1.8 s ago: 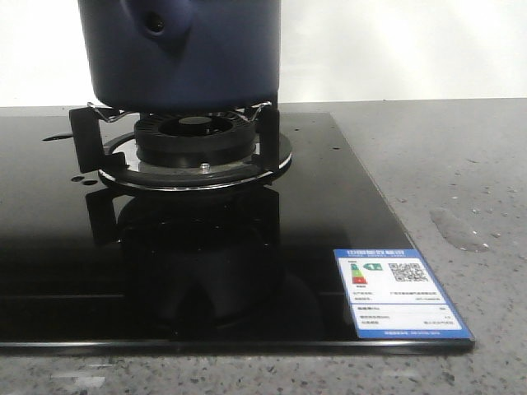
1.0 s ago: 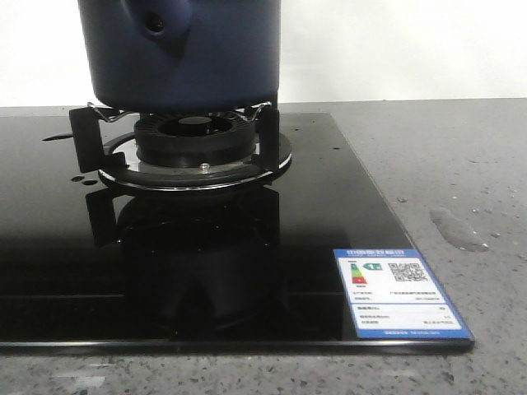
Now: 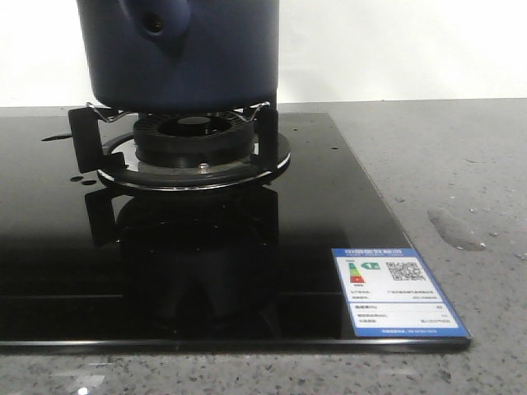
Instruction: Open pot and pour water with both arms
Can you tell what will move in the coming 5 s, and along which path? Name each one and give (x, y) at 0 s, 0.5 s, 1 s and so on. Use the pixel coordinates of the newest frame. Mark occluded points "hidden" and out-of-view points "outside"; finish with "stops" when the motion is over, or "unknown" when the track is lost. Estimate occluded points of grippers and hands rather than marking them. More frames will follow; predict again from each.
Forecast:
light blue ribbed bowl: hidden hidden hidden hidden (498, 113) (499, 136) (499, 142) stops

